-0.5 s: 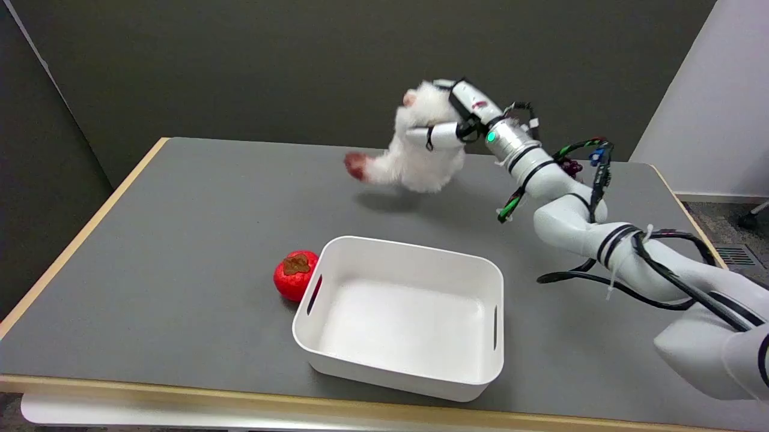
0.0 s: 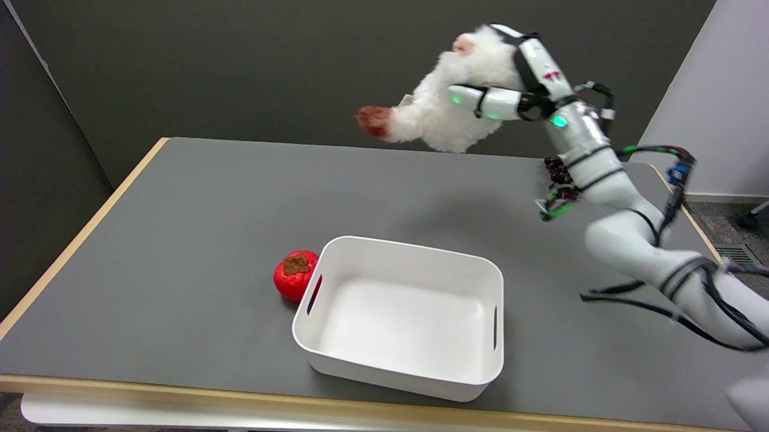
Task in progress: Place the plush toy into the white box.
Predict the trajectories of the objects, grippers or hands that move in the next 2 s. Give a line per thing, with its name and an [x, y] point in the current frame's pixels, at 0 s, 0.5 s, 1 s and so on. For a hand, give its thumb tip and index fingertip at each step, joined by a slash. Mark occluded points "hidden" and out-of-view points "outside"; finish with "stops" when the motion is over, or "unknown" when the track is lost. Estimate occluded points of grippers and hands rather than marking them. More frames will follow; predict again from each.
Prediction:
white plush toy: [452, 96] [476, 142] [438, 211] [422, 276] [416, 302]
robot hand: [452, 92]/[487, 32] [482, 143]/[515, 74] [459, 221]/[471, 134] [447, 281]/[440, 198] [452, 283]/[425, 212]

